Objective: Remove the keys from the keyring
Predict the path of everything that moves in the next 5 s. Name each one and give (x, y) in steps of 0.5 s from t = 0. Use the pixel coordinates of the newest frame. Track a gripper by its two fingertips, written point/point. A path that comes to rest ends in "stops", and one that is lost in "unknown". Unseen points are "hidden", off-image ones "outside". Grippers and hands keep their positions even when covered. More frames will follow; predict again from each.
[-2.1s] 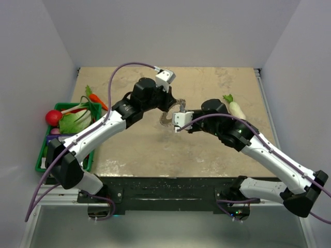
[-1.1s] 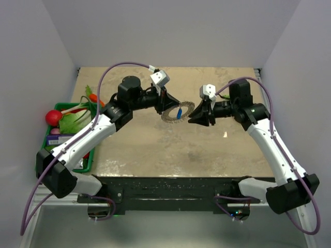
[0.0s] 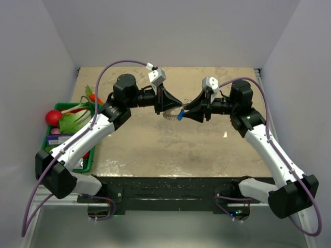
metal ring disc edged with small keyrings: (177, 110) (178, 111) (178, 113) (178, 113) (178, 113) (182, 121) (185, 124) (182, 122) (179, 123) (182, 129) (182, 130)
blue-headed key: (180, 115) (180, 114) (180, 113) (180, 112) (180, 112) (183, 115) (186, 118) (185, 119) (184, 120) (184, 123) (184, 123)
robot's left gripper: (181, 103)/(181, 103) (182, 103)/(182, 103) (181, 102)/(181, 102) (180, 103)/(180, 103) (181, 103)/(181, 103) (181, 103)/(181, 103) (178, 99)/(181, 107) (182, 106)/(183, 112) (184, 111)/(185, 114) (185, 112)/(185, 117) (185, 112)/(185, 118)
robot's right gripper: (183, 114)/(184, 108) (183, 113)/(184, 107) (185, 110)/(187, 104) (183, 108)/(185, 102) (183, 104)/(184, 102) (183, 103)/(183, 103) (185, 107)/(185, 107) (184, 111)/(184, 111) stops

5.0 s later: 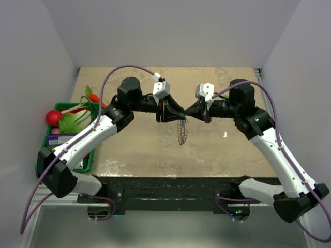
metal ring disc edged with small keyrings: (182, 130) (185, 131) (185, 131) (188, 131) (186, 135) (181, 139) (180, 137) (180, 129) (177, 123) (179, 122) (182, 124)
blue-headed key: (184, 123) (186, 123) (186, 123) (185, 123) (183, 128) (181, 134) (181, 131) (182, 124) (183, 119) stops
robot's left gripper: (185, 112)/(185, 117) (185, 112)/(185, 117) (185, 112)/(185, 115) (185, 112)/(185, 114) (184, 115)/(184, 115) (181, 126)/(181, 126) (181, 122)/(181, 122) (184, 114)/(184, 114) stops
robot's right gripper: (184, 112)/(184, 112) (185, 111)/(185, 111) (185, 111)/(185, 111) (185, 111)/(185, 111) (186, 113)/(186, 108) (190, 116)/(192, 106) (188, 137)/(188, 126) (183, 126)/(185, 116) (181, 119)/(182, 114) (183, 122)/(184, 117) (187, 118)/(188, 113)

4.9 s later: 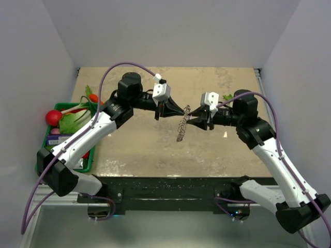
metal ring disc edged with small keyrings: (183, 123) (182, 121) (181, 120) (181, 120) (180, 121) (180, 122) (181, 125) (181, 127) (179, 134) (180, 133) (181, 131)
blue-headed key: (185, 119) (185, 118) (184, 116) (183, 115) (182, 116) (182, 118) (183, 122) (184, 126) (185, 129) stops
robot's left gripper: (184, 113)/(184, 113) (184, 111)/(184, 111) (183, 106)/(183, 106) (183, 106)/(183, 106) (182, 107)/(182, 107) (182, 109)/(182, 109) (182, 108)/(182, 108) (182, 113)/(182, 113) (183, 119)/(183, 119) stops
robot's right gripper: (187, 120)/(188, 115) (184, 119)/(186, 113) (186, 117)/(188, 112) (186, 117)/(187, 112) (183, 116)/(185, 111) (179, 118)/(180, 113) (184, 127)/(186, 116) (194, 118)/(196, 109) (187, 121)/(187, 116) stops

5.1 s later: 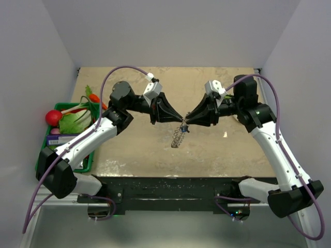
metal ring disc edged with small keyrings: (181, 130) (180, 131) (181, 130) (180, 132) (182, 134) (183, 135) (181, 137) (182, 139) (186, 137) (186, 130) (182, 131)
blue-headed key: (185, 129) (185, 130) (185, 130) (184, 130) (186, 132) (189, 134) (188, 137) (189, 137) (190, 133) (190, 124) (188, 122)
robot's left gripper: (183, 119)/(183, 119) (183, 118)/(183, 118) (183, 118)/(183, 118) (183, 119)/(183, 119) (183, 110)/(181, 122) (183, 113)/(183, 125) (186, 120)/(186, 128) (188, 124)/(187, 128) (188, 127)/(188, 127) (187, 118)/(187, 118) (185, 118)/(185, 118)
robot's right gripper: (186, 121)/(186, 117) (187, 125)/(186, 120) (186, 123)/(186, 121) (185, 122)/(185, 122) (185, 119)/(185, 119) (189, 126)/(189, 126) (189, 127)/(189, 127) (188, 129)/(188, 129) (189, 129)/(189, 128) (191, 131)/(192, 125) (190, 125)/(191, 120)

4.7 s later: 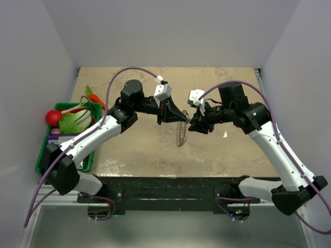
metal ring disc edged with small keyrings: (183, 128) (181, 133) (180, 133) (176, 132) (176, 132) (176, 132) (178, 131) (178, 131) (176, 131) (172, 129) (176, 132)
blue-headed key: (189, 121) (188, 123) (185, 122) (184, 123) (182, 123) stops
robot's left gripper: (186, 119)/(186, 119) (184, 119)/(184, 119) (183, 119)/(183, 119) (182, 120)/(182, 120) (181, 120)/(181, 120) (180, 119)/(180, 119) stops
robot's right gripper: (189, 129)/(190, 123) (192, 123)/(193, 116) (186, 121)/(186, 120) (185, 122)/(185, 122) (184, 122)/(184, 122) (184, 123)/(184, 122) (185, 129)/(185, 122) (185, 128)/(185, 119) (183, 123)/(183, 123) (180, 123)/(180, 123) (183, 126)/(183, 121)

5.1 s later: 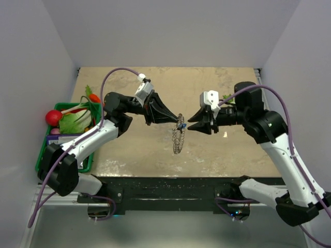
metal ring disc edged with small keyrings: (178, 134) (173, 131) (173, 132) (174, 135) (173, 133) (176, 134) (175, 134) (172, 135) (175, 130) (180, 141) (178, 141)
blue-headed key: (182, 126) (179, 126) (179, 127) (179, 127) (179, 128) (179, 132) (178, 131) (177, 131) (179, 128) (185, 136) (185, 137)
robot's left gripper: (178, 119)/(178, 119) (178, 119)/(178, 119) (177, 120)/(177, 120) (177, 121)/(177, 121) (177, 121)/(177, 121) (177, 120)/(177, 120) (177, 120)/(177, 120) (177, 120)/(177, 120) (179, 111)/(177, 120) (176, 107)/(174, 119) (179, 117)/(178, 126)
robot's right gripper: (188, 127)/(188, 120) (184, 124)/(183, 118) (182, 126)/(181, 122) (181, 124)/(180, 121) (180, 123)/(179, 120) (179, 123)/(179, 123) (180, 124)/(179, 123) (178, 123)/(178, 123) (178, 121)/(178, 121) (182, 129)/(182, 129) (182, 130)/(182, 130)

